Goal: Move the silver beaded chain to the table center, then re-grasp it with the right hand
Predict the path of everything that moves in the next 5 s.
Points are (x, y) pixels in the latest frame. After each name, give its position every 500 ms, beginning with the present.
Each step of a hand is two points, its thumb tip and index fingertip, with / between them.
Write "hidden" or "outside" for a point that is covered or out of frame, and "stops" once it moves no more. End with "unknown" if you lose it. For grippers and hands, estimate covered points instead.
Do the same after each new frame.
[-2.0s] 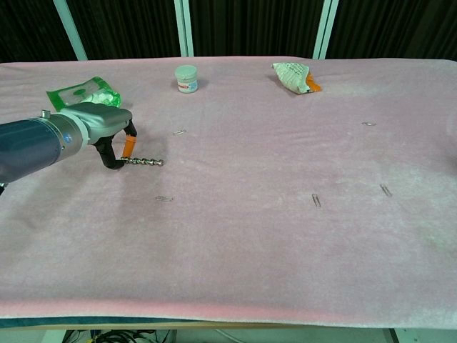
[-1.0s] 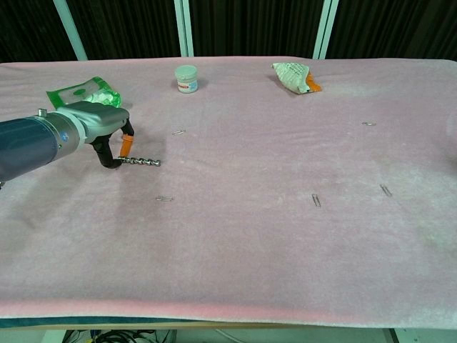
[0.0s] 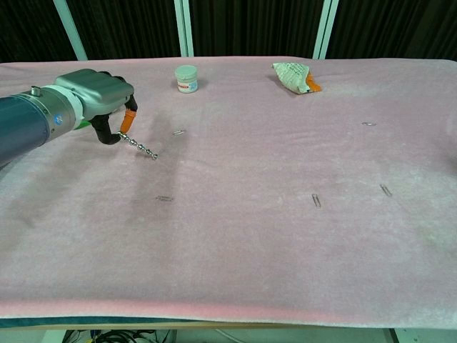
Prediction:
silver beaded chain: (138, 146) (138, 123) (154, 106) (172, 114) (169, 115) (159, 108) (132, 116) (132, 150) (133, 171) (144, 179) (153, 182)
metal paper clip: (179, 132) (179, 132) (179, 132) (177, 132) (173, 130) (165, 125) (137, 135) (137, 169) (135, 189) (147, 198) (150, 200)
left robot hand: (118, 137)/(123, 131) (125, 114)/(130, 109) (144, 96)/(148, 91) (164, 104)/(168, 99) (160, 106)/(164, 101) (150, 97)/(153, 93) (120, 104)/(125, 100) (121, 137)/(127, 133) (124, 159)/(130, 154) (136, 166)/(142, 162) (147, 169)/(154, 165)

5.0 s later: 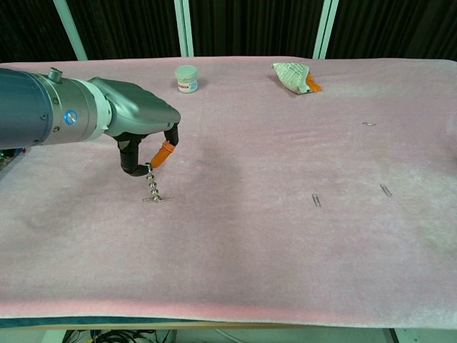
silver beaded chain: (153, 182) (170, 152) (203, 123) (233, 131) (281, 138) (320, 149) (312, 154) (302, 153) (293, 158) (289, 159) (289, 159)
metal paper clip: (150, 200) (172, 171) (206, 141) (233, 149) (279, 153) (317, 164) (306, 167) stops
metal paper clip: (165, 199) (187, 167) (219, 135) (246, 144) (293, 149) (331, 160) (321, 162) (318, 164) (312, 162) stops
left robot hand: (147, 169)/(154, 165) (162, 140)/(167, 135) (194, 111)/(199, 105) (228, 121)/(231, 116) (277, 131)/(281, 124) (318, 142)/(322, 136) (313, 146)/(316, 139) (295, 147)/(297, 141) (270, 146)/(281, 133) (241, 136)/(258, 114) (159, 76)/(188, 44)

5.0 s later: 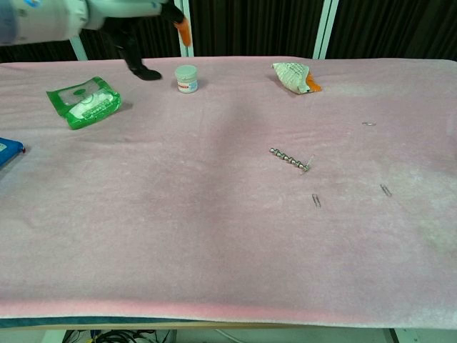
left robot hand: (159, 76)/(188, 44) (0, 61)/(13, 17) outside outside outside outside outside outside outside outside outside
right robot hand: outside outside outside outside outside (346, 128)/(343, 96) (301, 125)/(304, 106) (277, 135)/(281, 121) (273, 145)/(278, 129) (275, 152)/(279, 136) (276, 153)/(279, 139)

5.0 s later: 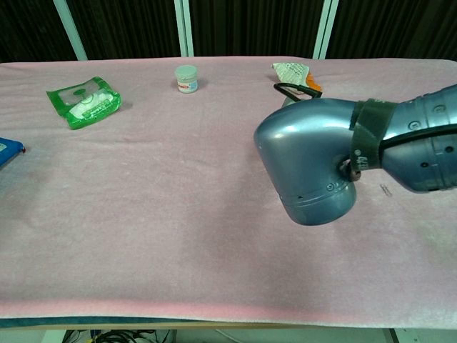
right robot hand: (276, 153)/(279, 139) (273, 156)/(276, 144) stops

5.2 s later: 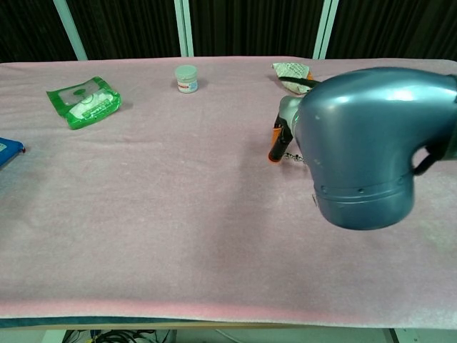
silver beaded chain: (294, 157) (305, 160) (303, 181) (299, 182) (298, 179) (302, 179) (306, 171) (311, 148) (323, 113) (335, 104) (350, 102)
metal paper clip: hidden (327, 173) (322, 197) (316, 198) (314, 195) (318, 196) (321, 189) (326, 166) (336, 128) (347, 117) (362, 114)
metal paper clip: hidden (331, 162) (328, 187) (322, 189) (319, 187) (323, 188) (327, 180) (331, 158) (342, 122) (351, 111) (365, 107)
metal paper clip: (316, 201) (316, 201) (316, 201) (316, 201) (317, 200) (318, 199) (323, 191) (327, 168) (337, 130) (349, 119) (363, 116)
right robot hand: (272, 155)/(275, 147) (283, 152)/(286, 145) (283, 170)/(286, 164) (281, 170)/(284, 164) (281, 166)/(283, 160) (285, 167)/(288, 160) (289, 158)/(292, 151) (295, 135)/(298, 128) (309, 100)/(312, 94) (322, 94)/(323, 89) (338, 92)/(339, 87)

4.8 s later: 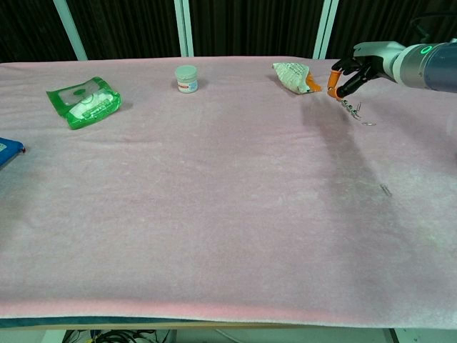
silver beaded chain: (343, 102) (364, 101) (368, 106) (362, 106) (365, 111) (367, 106) (364, 110) (366, 135) (385, 161) (384, 172) (378, 169)
metal paper clip: (355, 114) (375, 114) (379, 120) (373, 120) (375, 125) (376, 120) (371, 124) (375, 149) (395, 176) (394, 186) (386, 184)
metal paper clip: (358, 107) (378, 108) (382, 114) (375, 114) (378, 119) (380, 115) (375, 118) (380, 143) (399, 169) (398, 179) (391, 177)
metal paper clip: (356, 116) (376, 116) (380, 121) (373, 121) (375, 127) (377, 122) (373, 127) (378, 154) (398, 181) (398, 191) (388, 189)
metal paper clip: (369, 124) (369, 124) (369, 124) (369, 124) (371, 125) (374, 121) (370, 125) (374, 151) (394, 177) (392, 188) (383, 186)
right robot hand: (331, 93)/(331, 87) (353, 91)/(354, 86) (357, 97)/(358, 91) (352, 96)/(353, 90) (355, 101)/(355, 95) (358, 96)/(359, 91) (356, 100)/(356, 94) (358, 124)/(357, 118) (374, 152)/(373, 146) (374, 163)/(373, 156) (368, 159)/(368, 153)

